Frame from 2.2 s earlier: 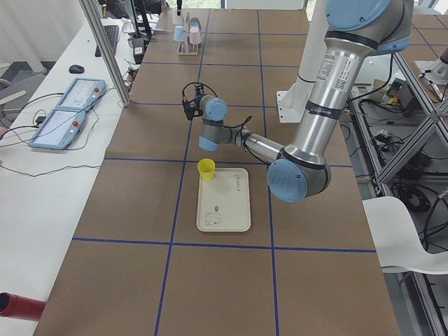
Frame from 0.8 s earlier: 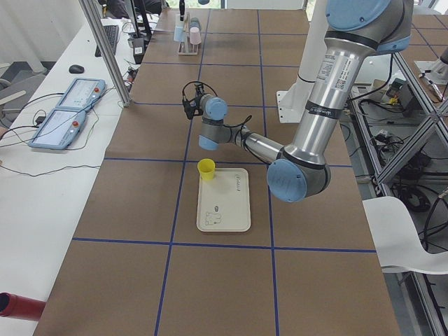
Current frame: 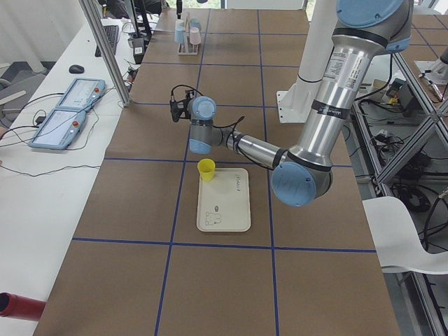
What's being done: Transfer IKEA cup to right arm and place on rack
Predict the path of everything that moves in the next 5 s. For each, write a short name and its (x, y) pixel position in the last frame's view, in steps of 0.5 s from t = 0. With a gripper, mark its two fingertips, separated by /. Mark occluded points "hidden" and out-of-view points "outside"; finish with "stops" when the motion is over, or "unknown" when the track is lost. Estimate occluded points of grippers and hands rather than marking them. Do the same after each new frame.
yellow cup: (206, 169) hidden hidden hidden hidden (206, 164) (205, 143) (204, 121) (204, 100) (208, 80) (211, 59)
robot's left gripper: (190, 117)/(188, 98) (170, 147)/(172, 127) (181, 175)/(184, 156) (196, 183)/(198, 165) (208, 183)/(210, 165) (210, 186)/(211, 175) (209, 178)/(209, 177) (204, 145)/(204, 145) (208, 106)/(208, 105) (216, 78)/(215, 77) (214, 66)/(213, 66)
robot's right gripper: (181, 20)/(180, 17) (180, 19)/(179, 15) (180, 19)/(179, 15) (181, 19)/(180, 15) (182, 19)/(180, 15) (182, 19)/(181, 16) (182, 20)/(181, 17) (182, 24)/(181, 21) (183, 31)/(184, 30) (185, 35)/(189, 37) (197, 32)/(200, 43)

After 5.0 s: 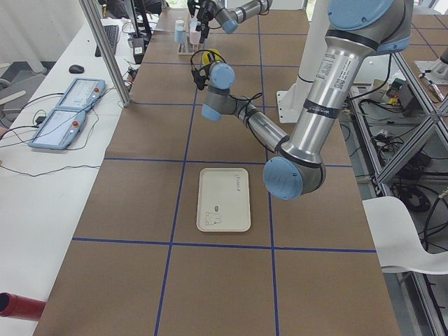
yellow cup: (211, 59) (215, 47) (218, 39) (220, 37) (221, 34) (222, 33) (222, 33) (222, 32) (222, 30) (214, 26) (199, 16)
robot's left gripper: (214, 66)/(213, 66) (217, 55)/(217, 54) (224, 46)/(223, 46) (227, 43)/(227, 42) (227, 40)/(226, 40) (226, 40)/(226, 40) (227, 40)/(227, 40) (229, 45)/(224, 37) (229, 58)/(219, 42) (220, 68)/(210, 52) (206, 89)/(199, 71)
robot's right gripper: (197, 31)/(201, 43) (211, 25)/(214, 43) (214, 23)/(217, 42) (215, 22)/(218, 42) (216, 22)/(219, 42) (218, 21)/(220, 41) (217, 24)/(219, 39) (217, 22)/(219, 37) (219, 20)/(220, 35) (209, 19)/(211, 33) (189, 12)/(190, 21)

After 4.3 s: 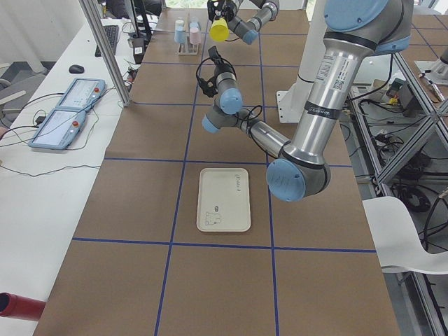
yellow cup: (219, 29) (205, 19) (190, 9) (179, 1) (180, 2) (178, 3) (176, 4) (176, 7) (177, 10) (178, 12) (179, 14)
robot's left gripper: (225, 64)/(214, 48) (212, 79)/(204, 62) (192, 109)/(188, 89) (160, 142)/(161, 120) (134, 176)/(144, 157) (141, 197)/(153, 179) (144, 199)/(156, 181) (145, 198)/(157, 180) stops
robot's right gripper: (215, 20)/(217, 34) (196, 17)/(197, 28) outside/(182, 4) outside outside (177, 2)/outside (176, 4)/outside (177, 8)/(176, 4) (177, 11)/(177, 7) (178, 13)/(177, 9) (179, 14)/(178, 10)

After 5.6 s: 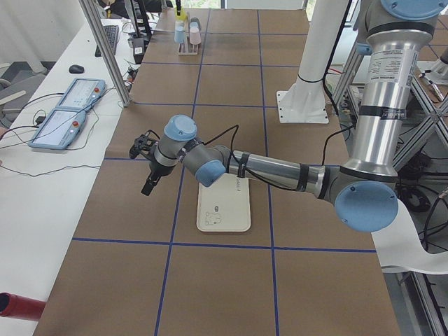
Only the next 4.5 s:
robot's left gripper: (145, 193)/(157, 175) (145, 191)/(157, 173) (150, 196)/(162, 178) (151, 208)/(164, 189) (157, 222)/(169, 200) (175, 234)/(185, 210) (176, 237)/(186, 213) (174, 235)/(185, 211) stops
robot's right gripper: (181, 17)/(180, 12) (181, 18)/(181, 12) (180, 16)/(179, 10) (186, 5)/outside outside outside (212, 2)/outside stops

